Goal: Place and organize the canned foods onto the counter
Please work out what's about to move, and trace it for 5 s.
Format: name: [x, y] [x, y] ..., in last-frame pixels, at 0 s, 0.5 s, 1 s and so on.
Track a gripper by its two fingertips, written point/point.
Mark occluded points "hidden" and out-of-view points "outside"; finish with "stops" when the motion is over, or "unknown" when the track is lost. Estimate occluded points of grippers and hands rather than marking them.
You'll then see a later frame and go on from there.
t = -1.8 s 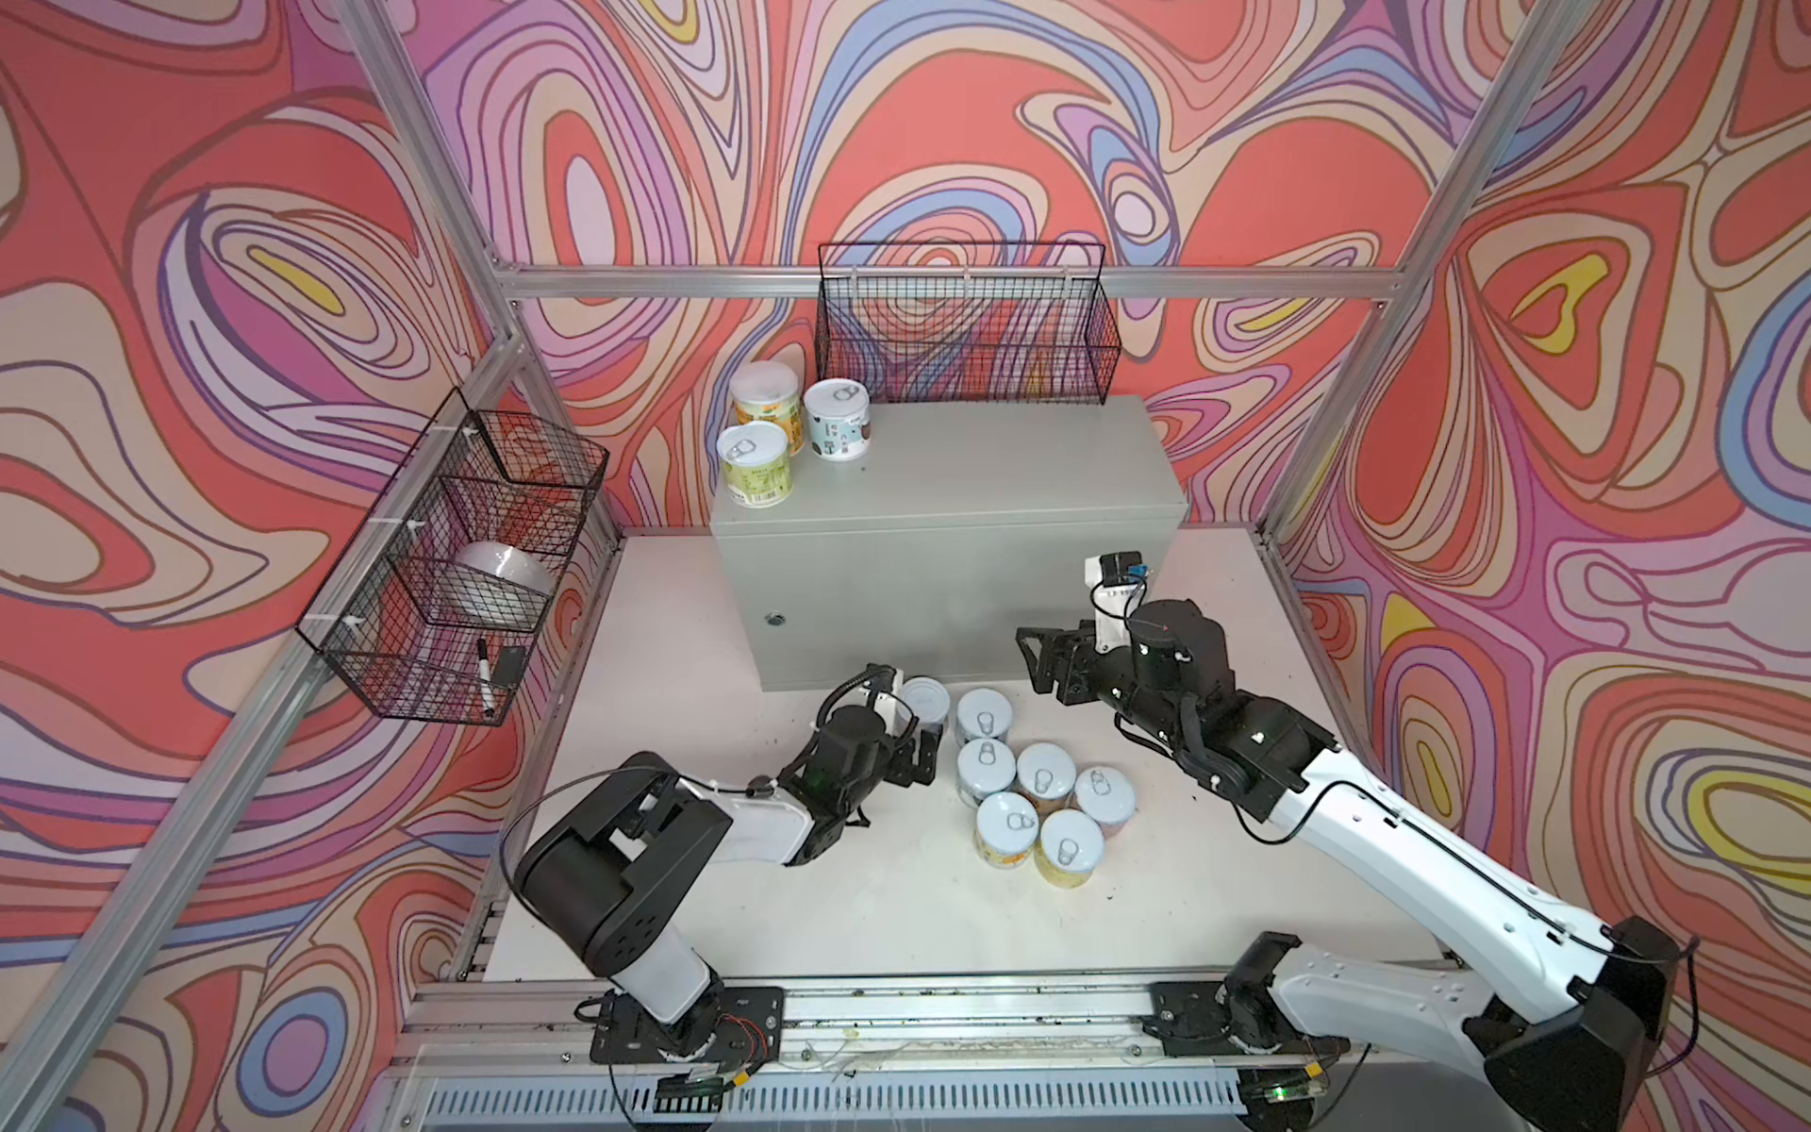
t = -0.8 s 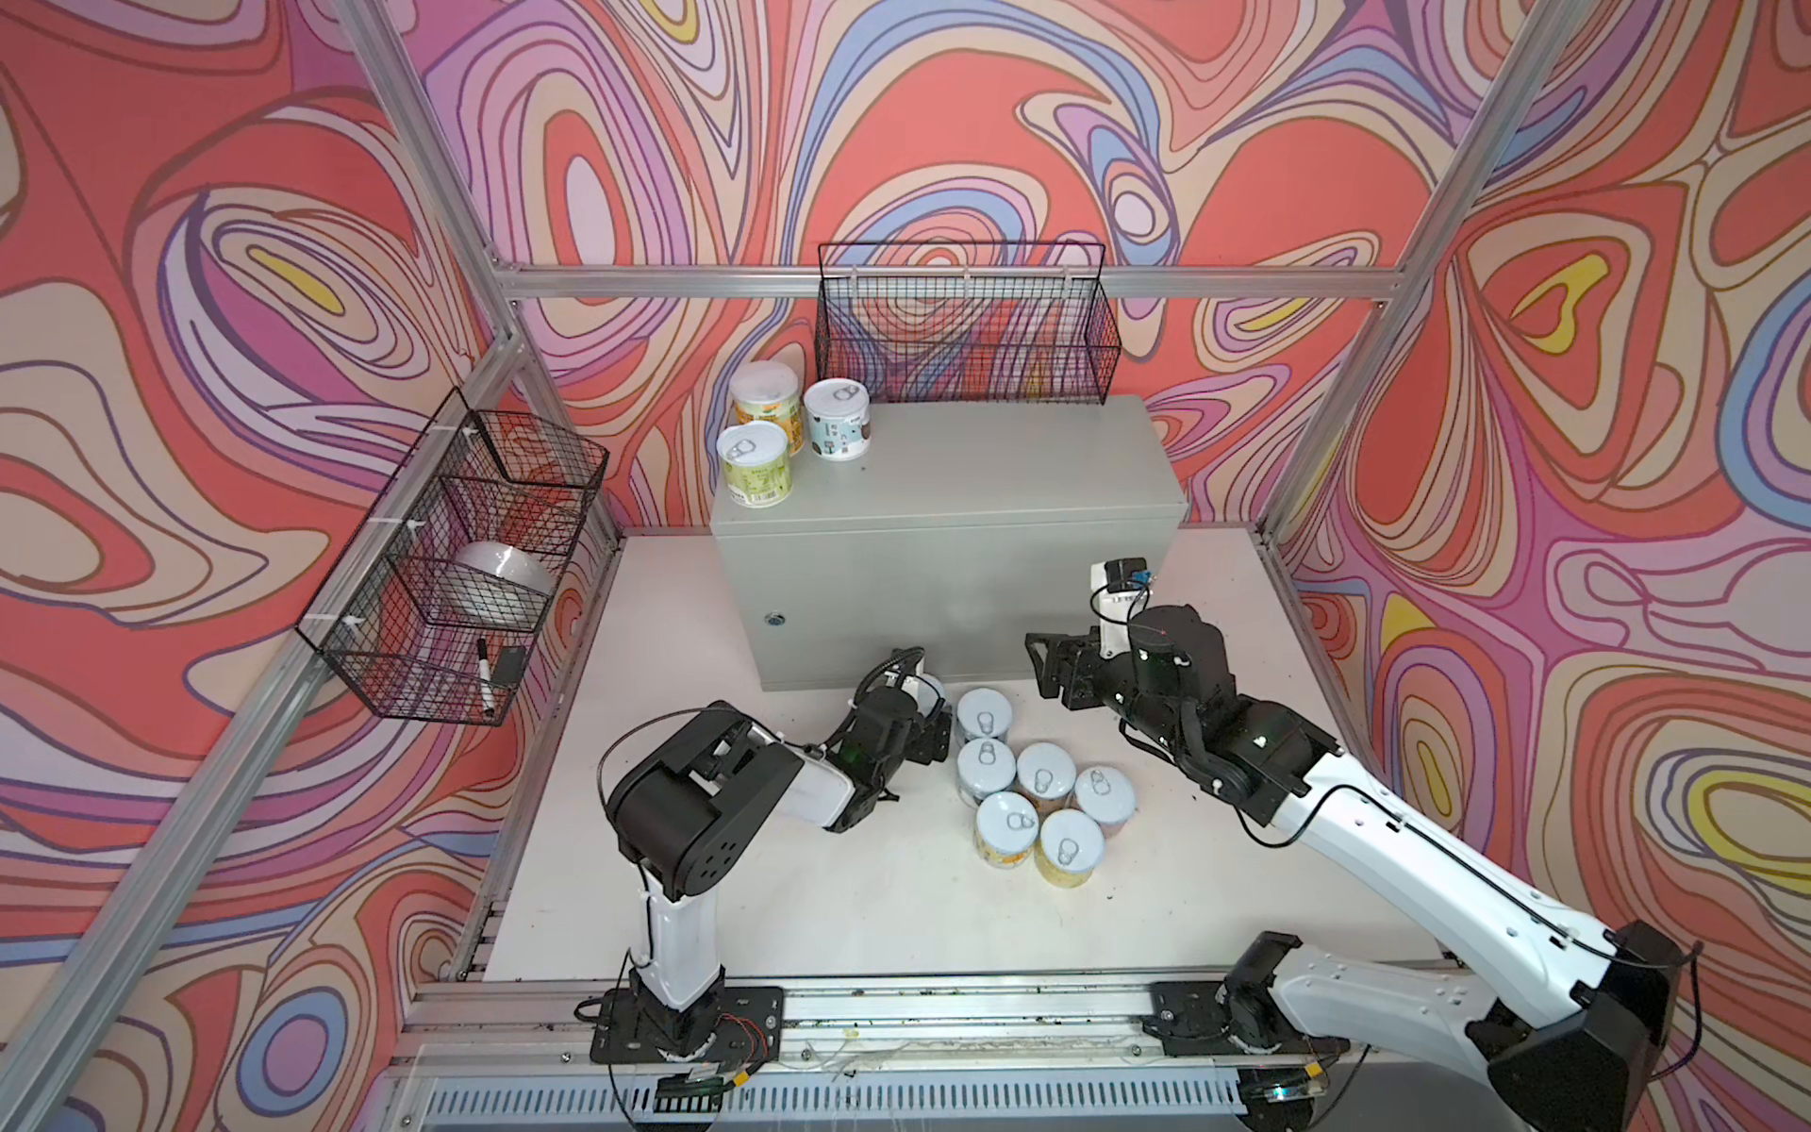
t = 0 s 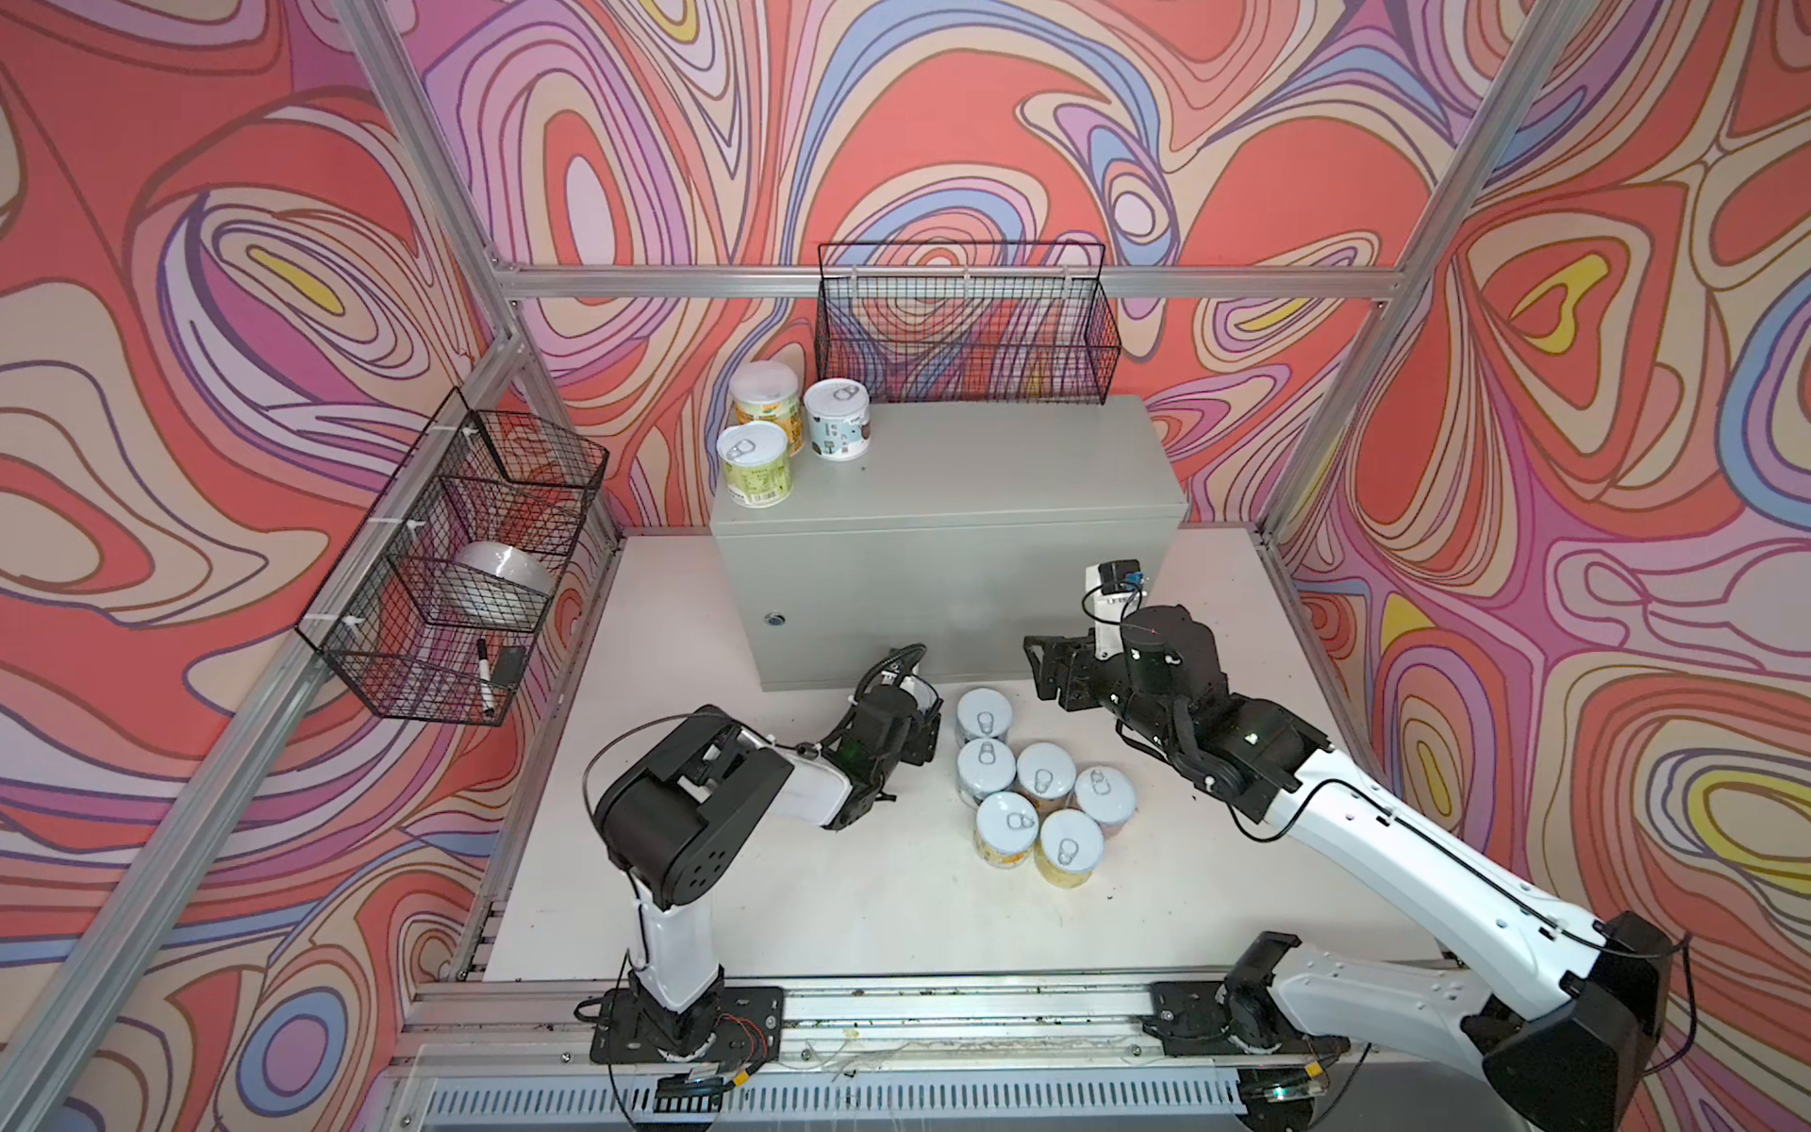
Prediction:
pink-label can: [914, 710] [874, 628] [889, 509] [899, 467] [898, 462] [894, 459] hidden hidden [880, 461] [869, 460] [847, 458]
robot's left gripper: [889, 697]/[936, 710] [856, 624]/[914, 637] [866, 492]/[934, 505] [880, 470]/[942, 481] [870, 462]/[931, 471] [857, 456]/[937, 468] [833, 441]/[920, 453] [768, 443]/[866, 450] [712, 547]/[809, 552] [757, 646]/[839, 650] [754, 650]/[835, 654]
robot's right gripper: [1026, 642]/[1086, 635] [1045, 607]/[1108, 605] [1059, 541]/[1126, 543] [1050, 513]/[1120, 513] [1028, 512]/[1095, 511] [1005, 516]/[1072, 514] [981, 521]/[1040, 518] [941, 500]/[989, 493] [905, 483]/[948, 473] [874, 473]/[912, 461] [840, 474]/[876, 461]

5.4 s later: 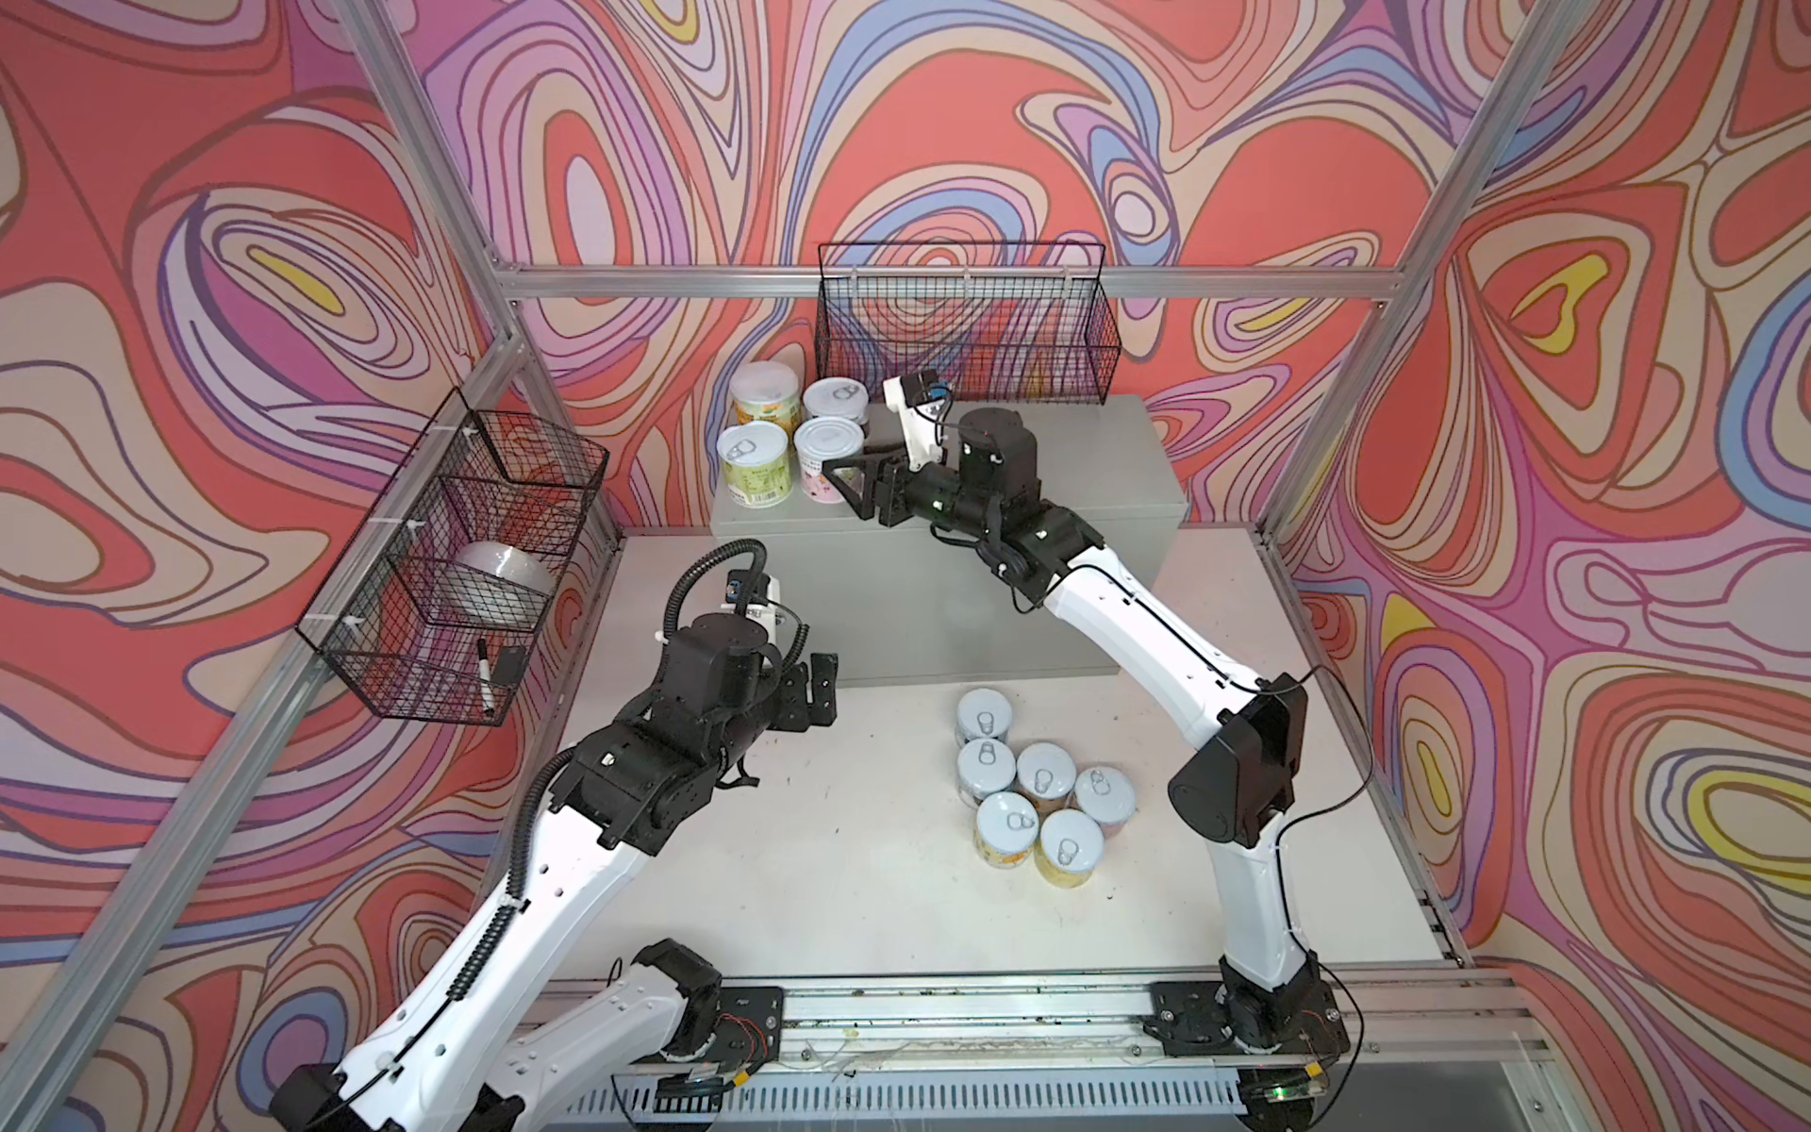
teal and white can: [982, 722] [982, 722] [982, 722] [982, 722] [982, 706] [984, 699] [985, 702] [985, 704] [980, 713] [946, 658] [944, 502]
grey and white can: [985, 773] [985, 773] [985, 773] [985, 773] [1006, 749] [1026, 734] [1035, 729] stops
robot's left gripper: [754, 655]/[835, 660] [748, 660]/[832, 665] [797, 699]/[871, 706] [892, 754]/[955, 779] [923, 744]/[981, 769] [939, 722]/[1000, 746] [947, 699]/[1010, 717] [956, 685]/[1012, 695] [956, 690]/[1001, 701] [923, 663]/[977, 680] [909, 494]/[980, 513]
robot's right gripper: [824, 467]/[860, 455] [831, 470]/[877, 457] [956, 497]/[1016, 482] [1015, 610]/[1073, 600] [1025, 611]/[1083, 604] [1025, 627]/[1084, 618] [1037, 626]/[1098, 614] [1042, 634]/[1103, 620] [1042, 634]/[1103, 620] [1045, 609]/[1106, 599] [1070, 526]/[1134, 522]

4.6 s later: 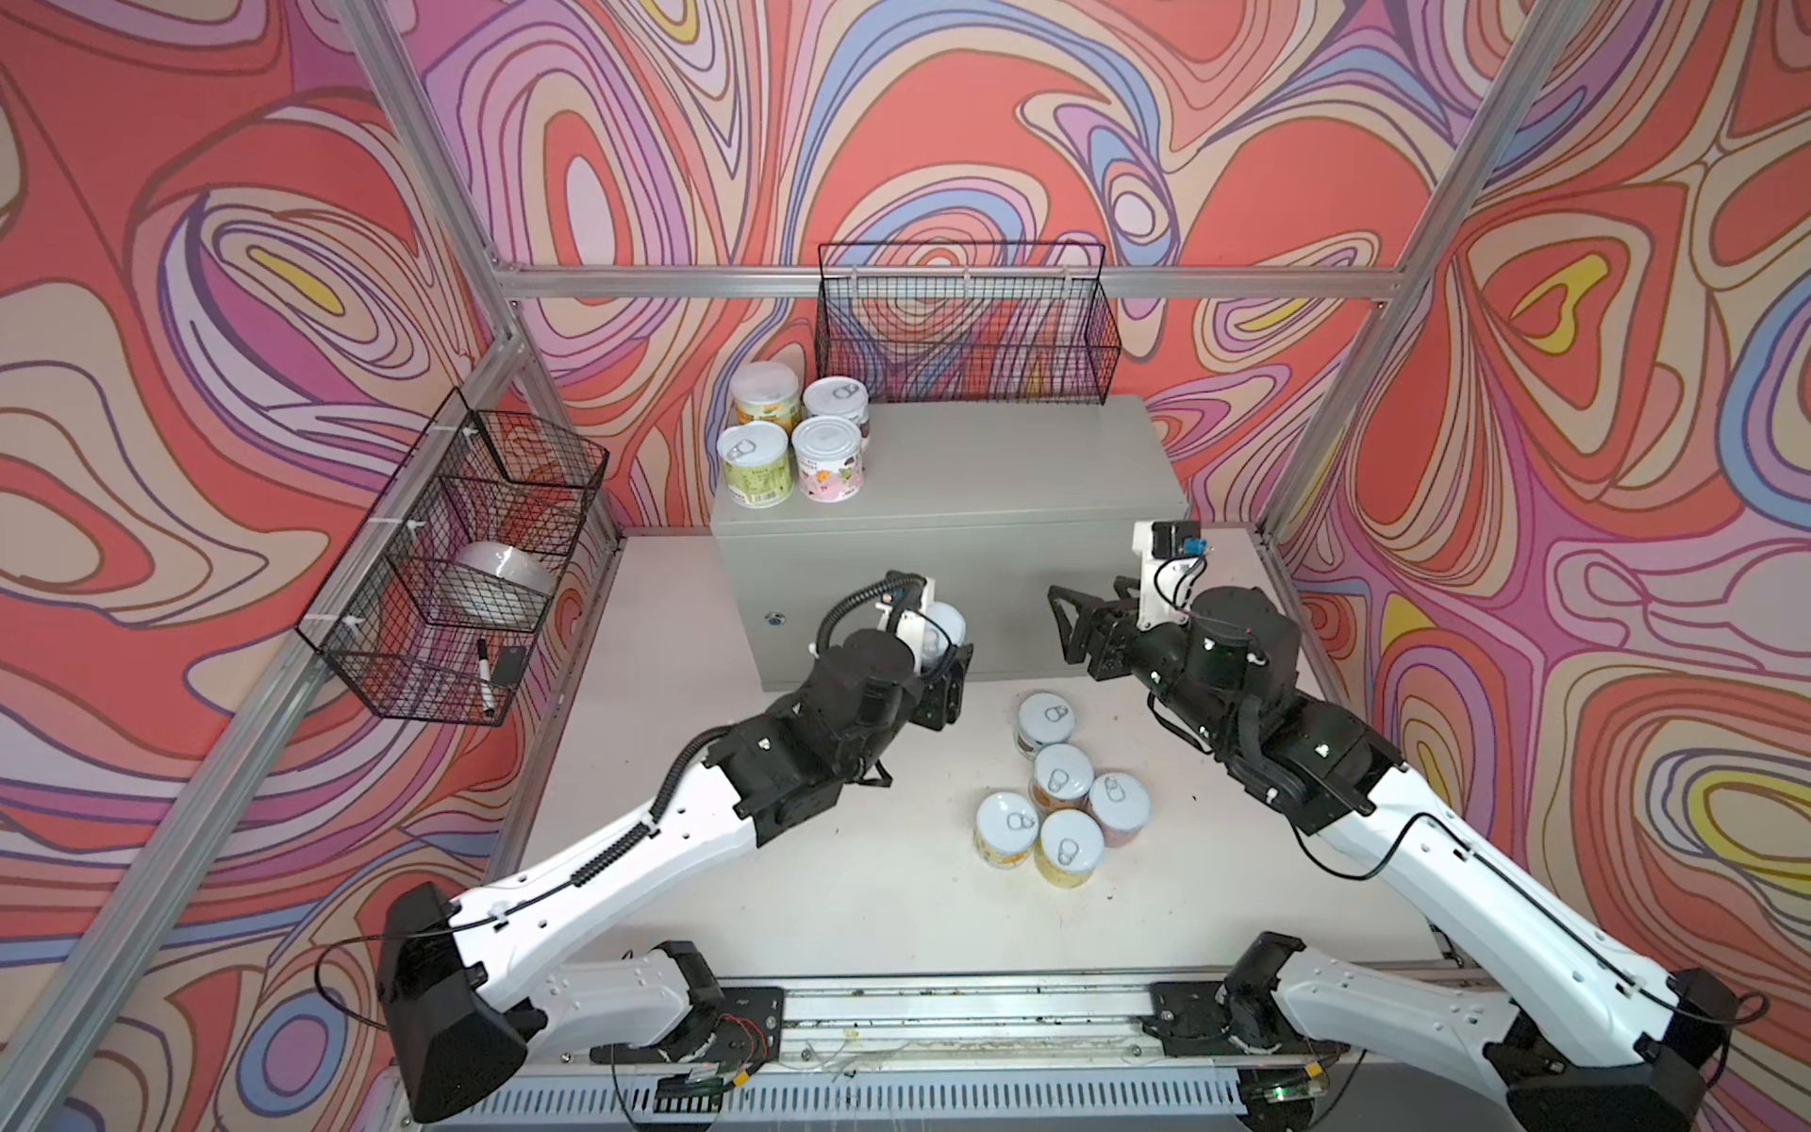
teal and white can: [934, 637] [948, 453] [937, 447] [937, 453] [937, 453] [937, 453] [937, 453] [937, 453] [935, 448] [927, 434] [914, 421]
robot's left gripper: [911, 632]/[969, 649] [915, 447]/[986, 464] [911, 438]/[970, 450] [913, 448]/[970, 457] [914, 444]/[972, 454] [898, 436]/[978, 449] [870, 387]/[961, 399] [794, 492]/[885, 508] [800, 613]/[879, 624] [810, 619]/[886, 629] [810, 625]/[890, 636]
robot's right gripper: [1052, 591]/[1113, 583] [1066, 504]/[1132, 501] [1040, 454]/[1111, 454] [1040, 454]/[1111, 455] [1034, 473]/[1104, 472] [1027, 488]/[1093, 486] [1018, 490]/[1073, 485] [962, 492]/[1009, 482] [932, 470]/[978, 457] [912, 455]/[957, 442] [898, 440]/[940, 428]

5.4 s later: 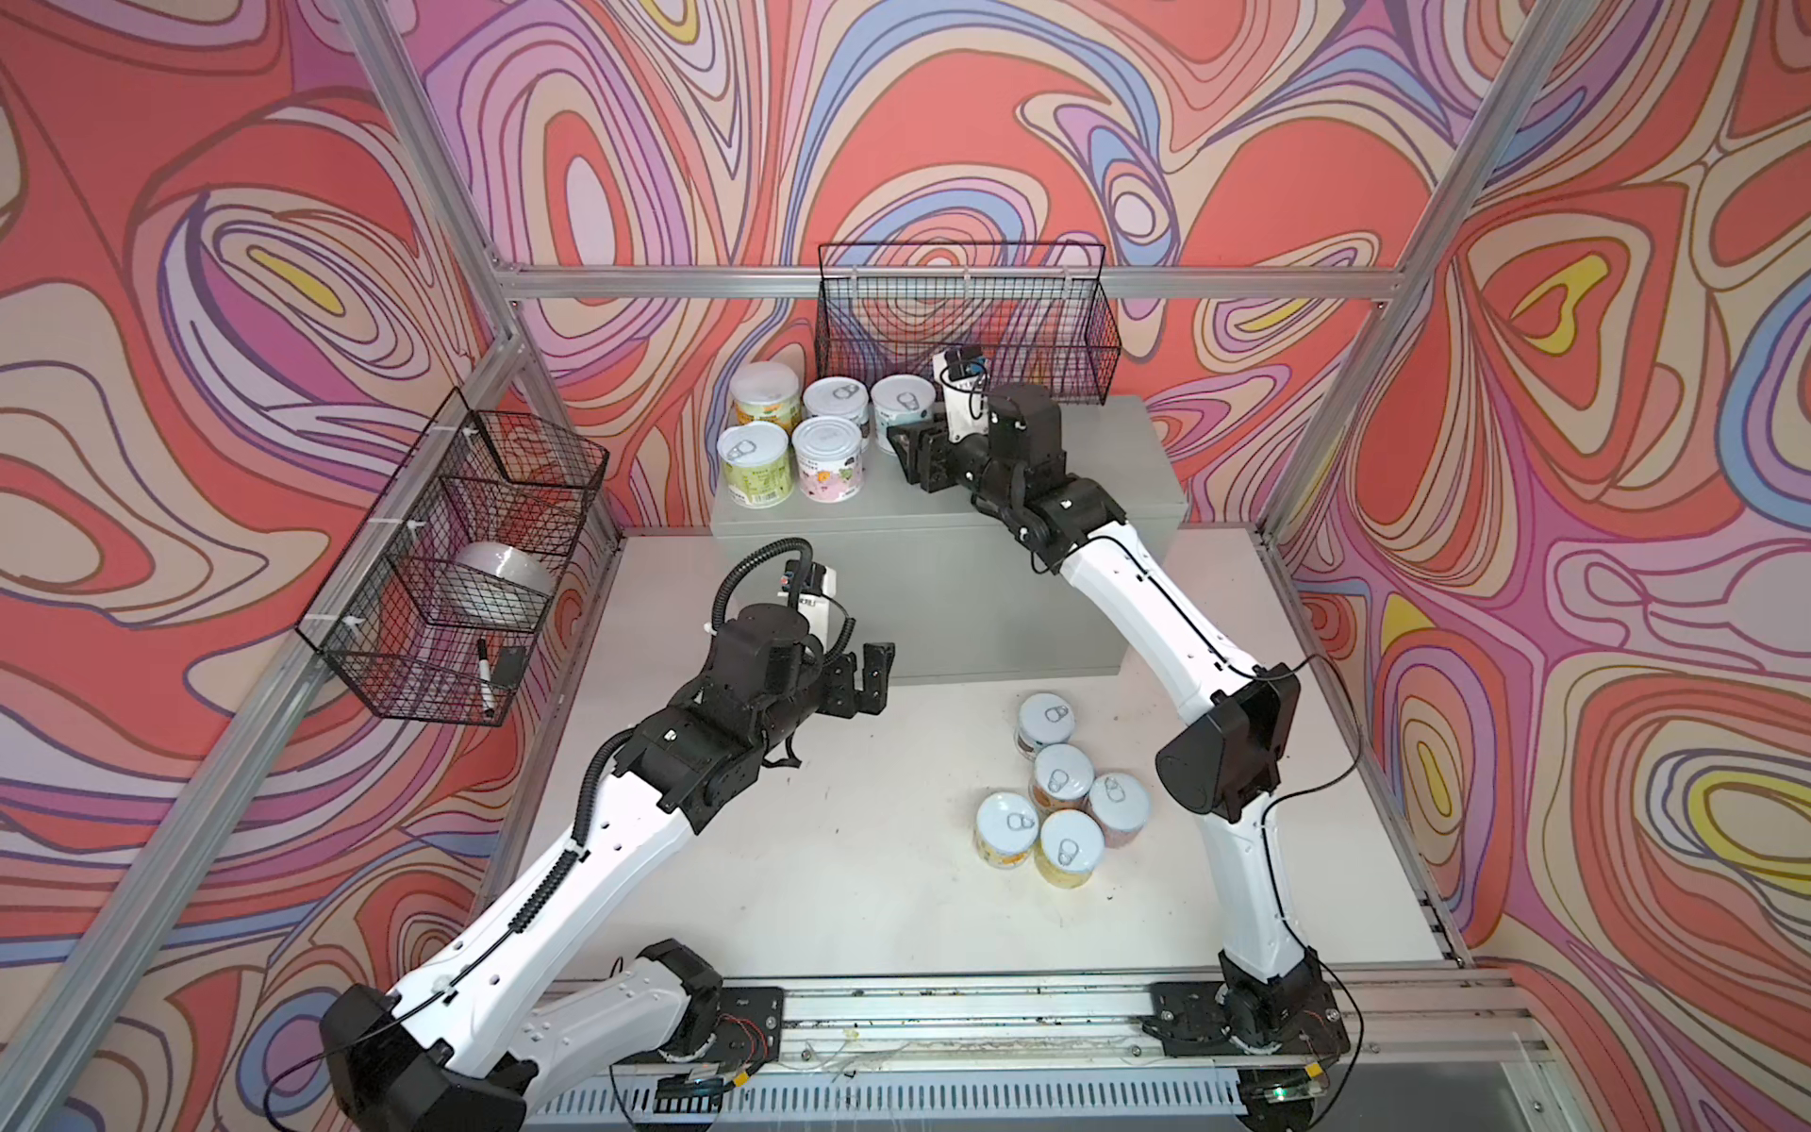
yellow-orange label can: [1005, 829] [1005, 829] [1005, 829] [1005, 829] [1005, 829] [1006, 829] [1010, 826] [1007, 823] [1005, 817] [996, 801] [973, 675]
robot's left gripper: [814, 637]/[891, 648] [817, 637]/[894, 648] [838, 699]/[910, 722] [873, 737]/[936, 768] [943, 800]/[1000, 847] [964, 802]/[1018, 854] [990, 803]/[1042, 857] [974, 817]/[1022, 865] [984, 800]/[1030, 848] [982, 788]/[1021, 821] [951, 761]/[997, 799]
robot's right gripper: [891, 430]/[932, 420] [905, 439]/[949, 430] [983, 481]/[1038, 468] [1004, 664]/[1056, 644] [1047, 713]/[1105, 705] [1053, 711]/[1113, 702] [1062, 707]/[1123, 698] [1060, 698]/[1122, 691] stops

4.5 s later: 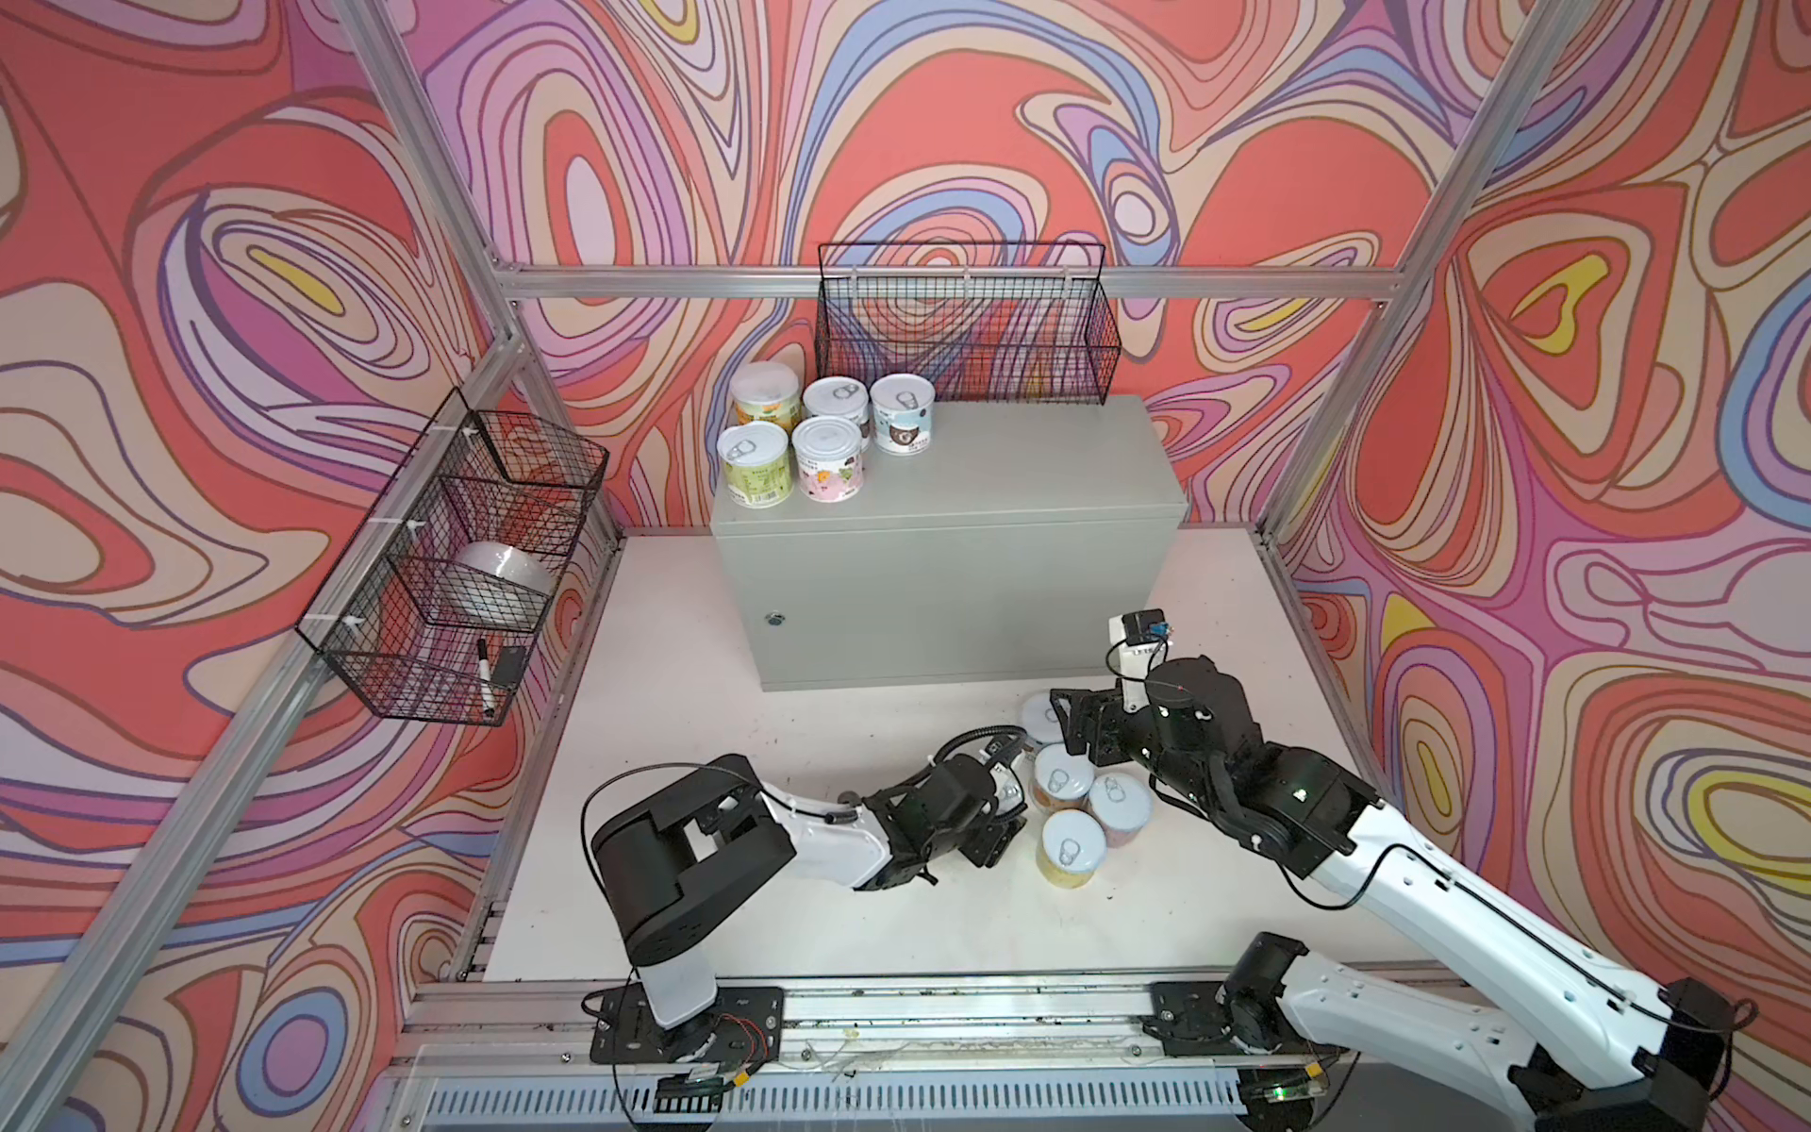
yellow-orange label can: [996, 801] [973, 675] [950, 548] [930, 468] stops
robot's left gripper: [982, 788]/[1021, 821] [951, 761]/[997, 799] [911, 566]/[978, 600] [915, 461]/[977, 480] [904, 456]/[964, 469] [906, 455]/[965, 468] [903, 454]/[962, 468] [900, 446]/[967, 462] [894, 423]/[975, 441] [849, 398]/[937, 415] [779, 559]/[862, 576]
robot's right gripper: [1053, 694]/[1114, 685] [1063, 687]/[1124, 681] [1062, 659]/[1123, 656] [1053, 595]/[1117, 592] [1037, 571]/[1101, 567] [1027, 561]/[1092, 558] [1022, 559]/[1087, 557] [1018, 559]/[1087, 556] [1018, 551]/[1084, 548] [996, 514]/[1045, 509] [953, 482]/[999, 476]

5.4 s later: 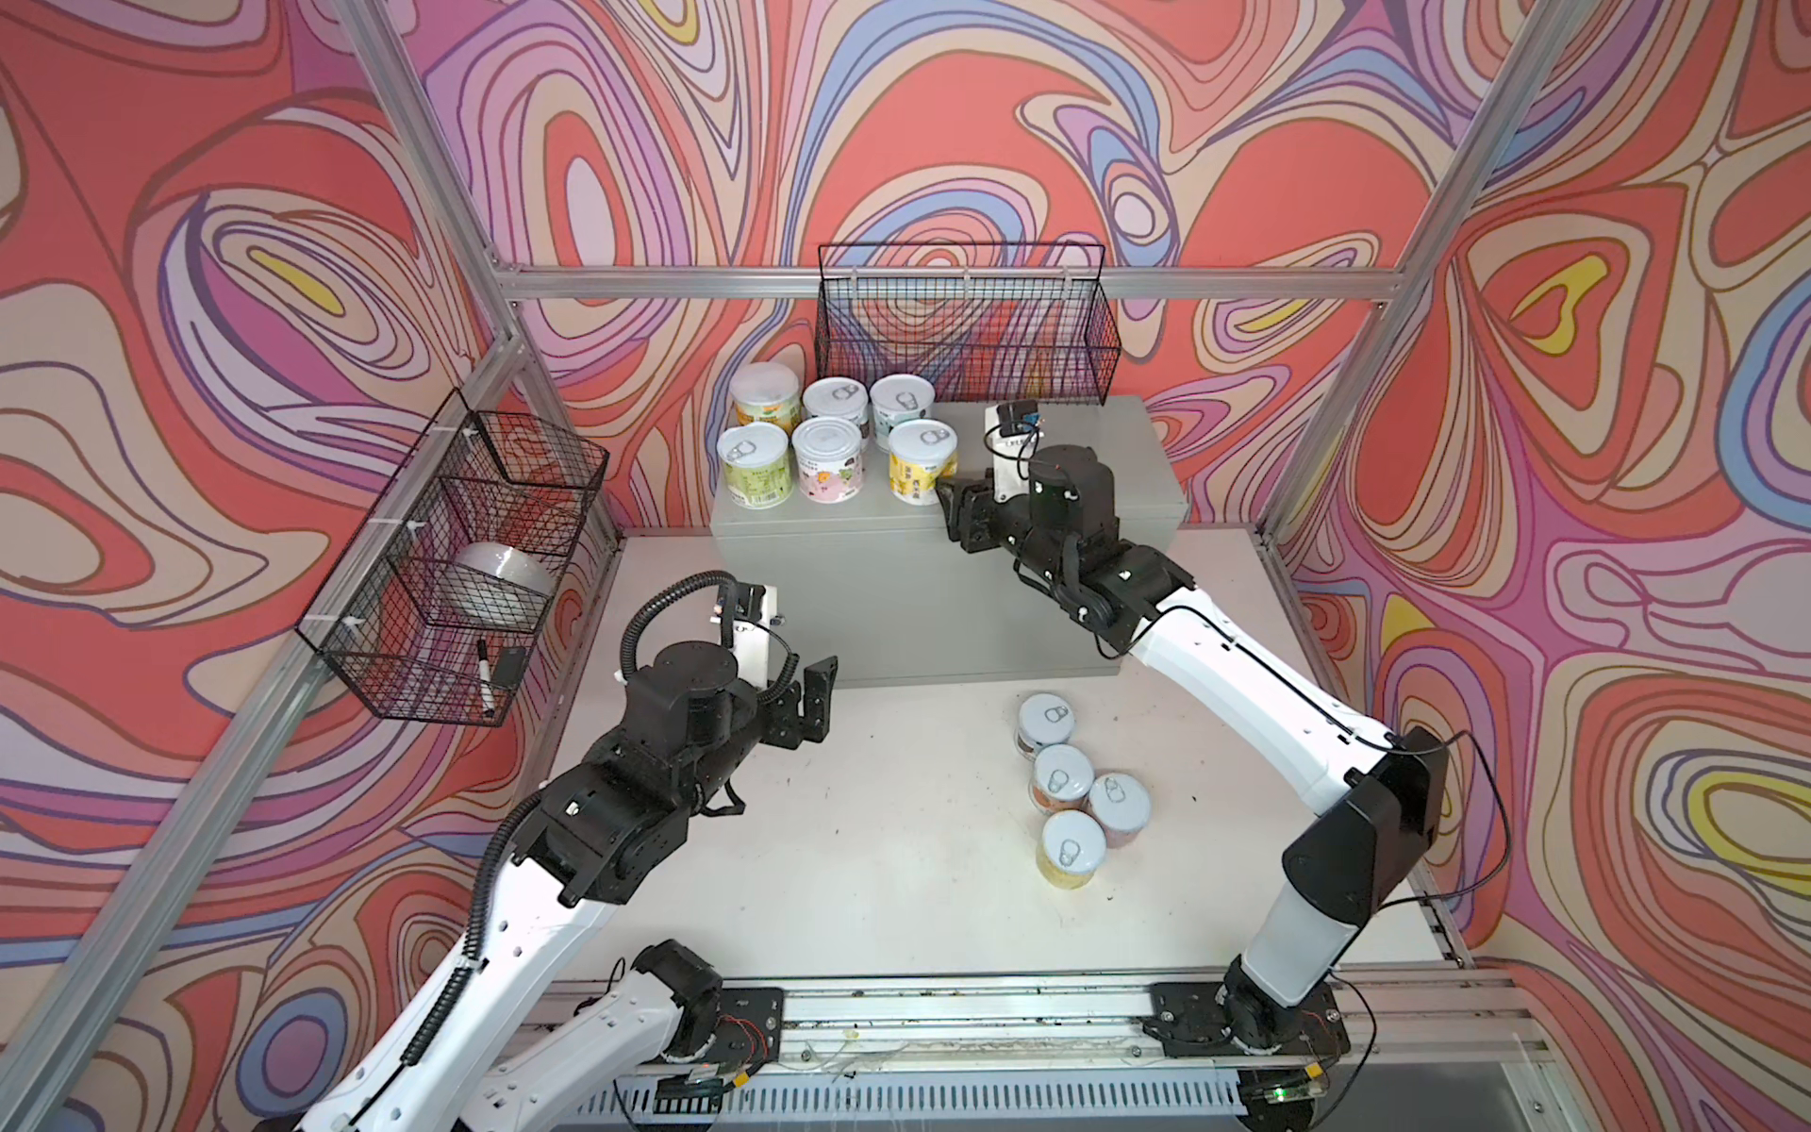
robot's left gripper: [756, 646]/[835, 661] [766, 670]/[842, 684] [767, 677]/[842, 691] [785, 684]/[863, 699] [867, 715]/[934, 743] [931, 743]/[986, 777] [987, 714]/[1039, 751] [1020, 707]/[1073, 745] [1021, 697]/[1075, 728] [1031, 698]/[1070, 721] [1013, 721]/[1053, 749]
robot's right gripper: [938, 482]/[984, 474] [913, 473]/[956, 464] [896, 473]/[936, 462] [926, 472]/[974, 463] [1037, 582]/[1091, 575] [1069, 625]/[1125, 624] [1091, 632]/[1150, 631] [1096, 640]/[1157, 638] [1098, 644]/[1159, 641] [1094, 645]/[1155, 643] [1082, 647]/[1142, 645]

